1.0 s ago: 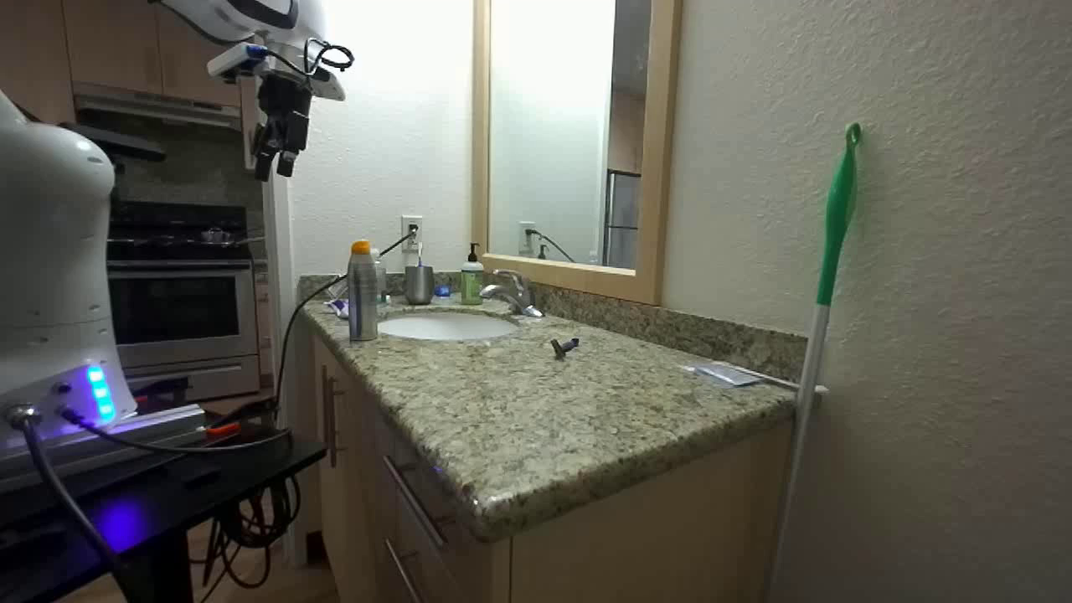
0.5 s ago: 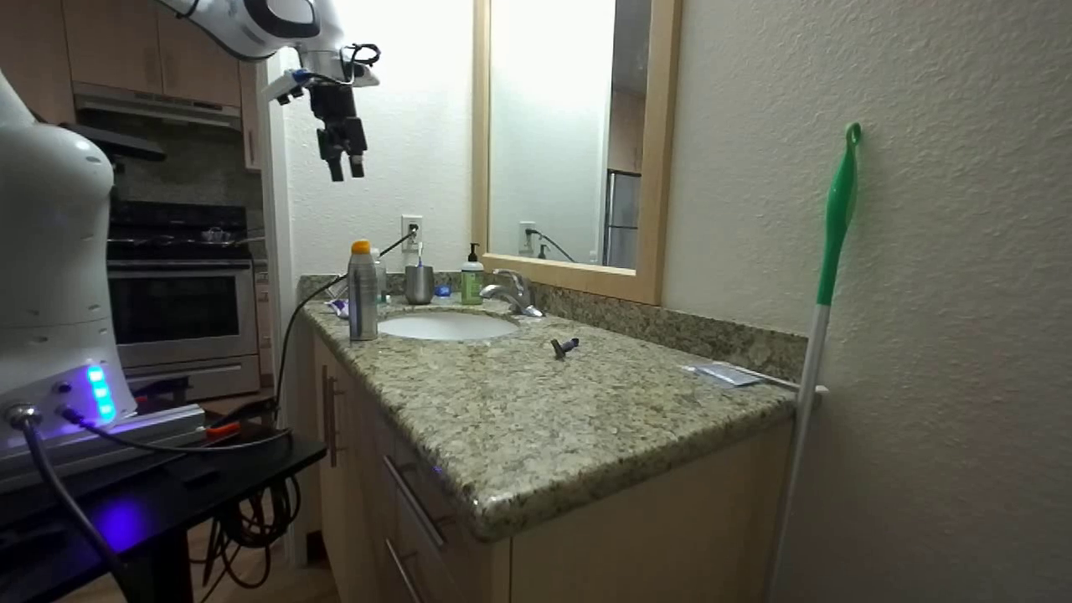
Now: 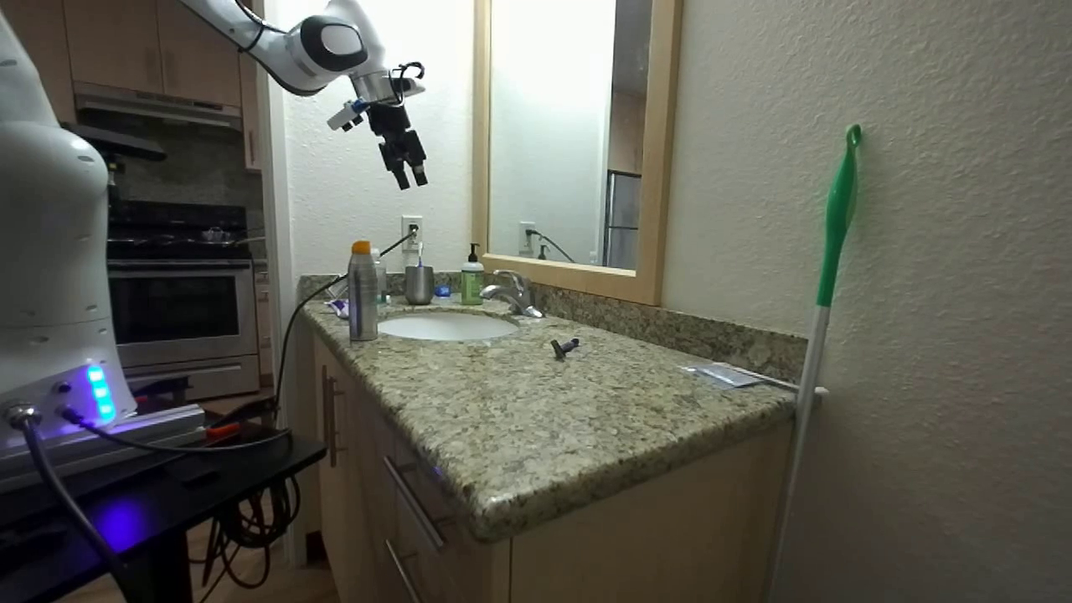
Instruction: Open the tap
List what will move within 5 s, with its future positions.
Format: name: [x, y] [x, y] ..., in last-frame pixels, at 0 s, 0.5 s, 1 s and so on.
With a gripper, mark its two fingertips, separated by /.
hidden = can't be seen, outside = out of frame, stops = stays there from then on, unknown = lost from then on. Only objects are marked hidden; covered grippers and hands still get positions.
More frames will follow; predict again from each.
gripper: [423, 185]/[406, 189] [436, 217]/[426, 223] [458, 245]/[455, 246] [482, 260]/[482, 260] [479, 272]/[479, 268] [487, 278]/[482, 274] [492, 278]/[483, 274] [499, 285]/[495, 278] [502, 282]/[499, 278] [499, 279]/[498, 274] [506, 251]/[507, 245]

